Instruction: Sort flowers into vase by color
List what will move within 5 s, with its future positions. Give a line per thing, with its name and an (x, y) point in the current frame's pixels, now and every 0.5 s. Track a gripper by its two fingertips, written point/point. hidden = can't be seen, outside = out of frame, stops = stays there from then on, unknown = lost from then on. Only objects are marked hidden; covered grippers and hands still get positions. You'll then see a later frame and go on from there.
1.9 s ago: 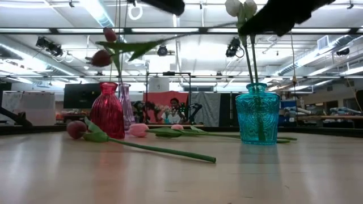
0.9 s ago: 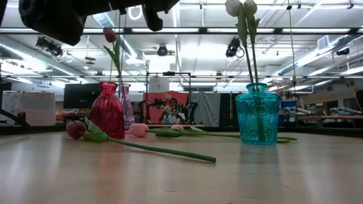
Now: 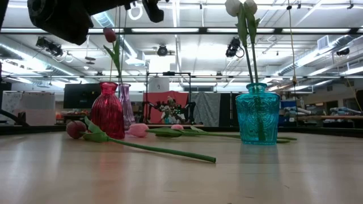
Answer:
dark red tulip: hidden hidden hidden hidden hidden (196, 1) (196, 5) (218, 0) (252, 0) (254, 0) (247, 0)
robot's left gripper: outside outside outside outside (205, 5)/(207, 2) (203, 17)/(205, 14) (202, 17)/(205, 15) (209, 11)/(211, 6) outside outside outside
robot's right gripper: outside outside outside outside outside/(250, 3) (243, 6)/(237, 20) (227, 35)/(227, 36) (228, 16)/(228, 16) outside stops

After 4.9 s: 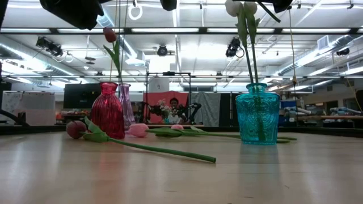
dark red tulip: (255, 0) (213, 0) (141, 3) (139, 19) (137, 36) (136, 49) (134, 60) (134, 67) stops
purple glass vase: (125, 111) (125, 111) (125, 111) (126, 111) (127, 111) (129, 111) (131, 111) stops
robot's left gripper: outside outside outside (139, 25)/(139, 25) (140, 43)/(141, 44) (141, 58)/(141, 58) (138, 76)/(138, 76) (138, 81)/(138, 81) (138, 82)/(141, 81) (129, 62)/(131, 61) (124, 31)/(122, 24)
robot's right gripper: outside outside outside outside/(266, 9) outside/(266, 7) outside/(266, 5) outside/(265, 4) (261, 3)/(258, 15) (261, 2)/(258, 14) (261, 2)/(258, 14) outside/(259, 8)

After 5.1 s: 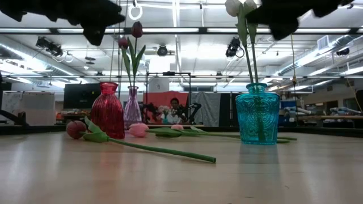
dark red tulip: (129, 143) (129, 143) (129, 143) (88, 144) (128, 142) (137, 142) (137, 142) (139, 142) (149, 139) (159, 140) (160, 142)
blue glass vase: (258, 115) (258, 115) (258, 115) (258, 115) (258, 115) (258, 115) (258, 115) (251, 115) (247, 115) stops
robot's left gripper: (125, 19)/(121, 10) (122, 21)/(121, 13) (117, 18)/(115, 7) (118, 0)/outside outside (131, 2)/outside outside outside outside outside outside
robot's right gripper: (260, 2)/(247, 19) (175, 97)/(177, 101) (179, 156)/(187, 149) (195, 165)/(196, 164) (238, 44)/(238, 45) (236, 63)/(236, 65) (253, 139)/(251, 135) (257, 156)/(254, 153) (268, 160)/(268, 160) (258, 56)/(258, 56) (219, 72)/(217, 77)

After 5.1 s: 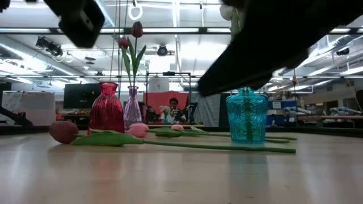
dark red tulip: (160, 142) (160, 142) (159, 142) (170, 126) (179, 142) (179, 142) (183, 122) (212, 31) (277, 0) (269, 0) (258, 0)
robot's left gripper: outside outside outside outside (95, 8)/outside (97, 9)/outside (96, 8)/outside outside outside outside outside
robot's right gripper: (199, 87)/(199, 92) (146, 124)/(154, 123) (148, 145)/(152, 143) (164, 106)/(164, 106) (171, 56)/(173, 58) (145, 141)/(153, 139) (150, 146)/(151, 146) (177, 11)/(178, 12) outside outside outside

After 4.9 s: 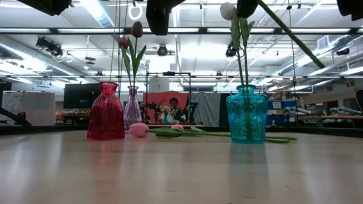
dark red tulip: (258, 0) (257, 0) (220, 3) (175, 6) (133, 28) (115, 36) (118, 41) (125, 56) (129, 67) (131, 70) (131, 70)
robot's left gripper: outside outside outside outside (127, 25)/(127, 25) (110, 27)/(110, 27) (119, 36)/(119, 36) (129, 59)/(129, 59) (133, 82)/(133, 82) (129, 84)/(132, 84) (121, 62)/(125, 61)
robot's right gripper: outside outside outside outside outside/(282, 11) (281, 9)/(271, 25) (264, 34)/(255, 46) (268, 30)/(258, 44) (268, 30)/(258, 44) (268, 30)/(259, 45) (271, 34)/(262, 48)

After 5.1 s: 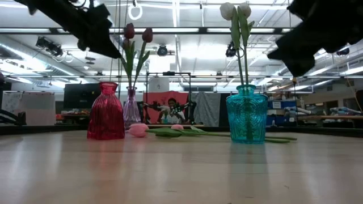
pink tulip: (207, 134) (207, 134) (207, 134) (213, 118) (216, 65) (217, 19) hidden hidden hidden hidden hidden
robot's left gripper: (118, 58)/(122, 57) (125, 53)/(127, 50) (127, 47)/(129, 42) (126, 45)/(128, 40) (145, 42)/(148, 35) (159, 18)/(162, 9) outside outside outside outside outside
robot's right gripper: (275, 44)/(267, 56) (292, 118)/(288, 119) (280, 142)/(278, 140) (276, 135)/(276, 135) (263, 82)/(263, 82) (265, 23)/(265, 23) outside outside outside outside outside

